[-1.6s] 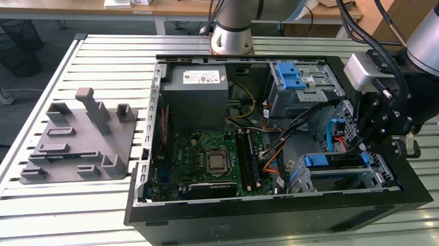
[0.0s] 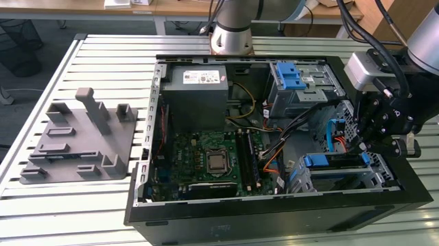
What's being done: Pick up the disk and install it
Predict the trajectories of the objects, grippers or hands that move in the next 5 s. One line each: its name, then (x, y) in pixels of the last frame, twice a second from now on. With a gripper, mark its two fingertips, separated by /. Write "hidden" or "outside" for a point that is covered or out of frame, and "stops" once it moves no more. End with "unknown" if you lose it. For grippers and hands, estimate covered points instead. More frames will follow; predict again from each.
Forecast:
gripper: (355, 150)/(355, 150) (356, 149)/(356, 149) (356, 148)/(356, 148) (352, 148)/(352, 148) (353, 147)/(353, 147) (355, 143)/(356, 144) (358, 141)/(358, 141) (356, 140)/(356, 141) (351, 140)/(351, 141) (346, 140)/(346, 140) (344, 137)/(344, 137)

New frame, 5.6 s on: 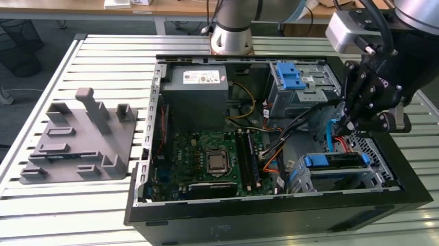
gripper: (342, 132)/(342, 132) (341, 127)/(341, 127) (340, 122)/(340, 123) (338, 119)/(338, 119) (339, 117)/(339, 117) (338, 117)/(338, 117) (337, 119)/(338, 119) (337, 118)/(338, 122) (336, 119)/(338, 123) (336, 121)/(338, 124) (336, 123)/(337, 127)

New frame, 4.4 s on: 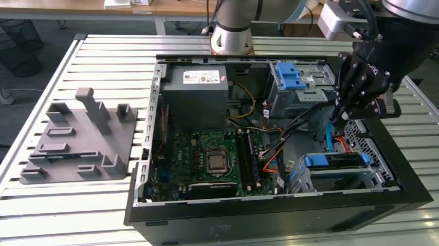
gripper: (336, 120)/(338, 124) (336, 122)/(337, 126) (335, 124)/(337, 128) (336, 126)/(337, 130) (336, 129)/(338, 132) (336, 131)/(338, 135) (336, 133)/(338, 137) (336, 135)/(338, 139) (336, 137)/(338, 141) stops

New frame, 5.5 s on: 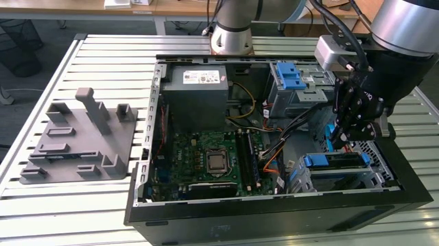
gripper: (336, 141)/(338, 145) (336, 141)/(338, 145) (335, 140)/(338, 146) (335, 140)/(338, 147) (335, 140)/(338, 147) (335, 142)/(339, 149) (336, 144)/(339, 151) stops

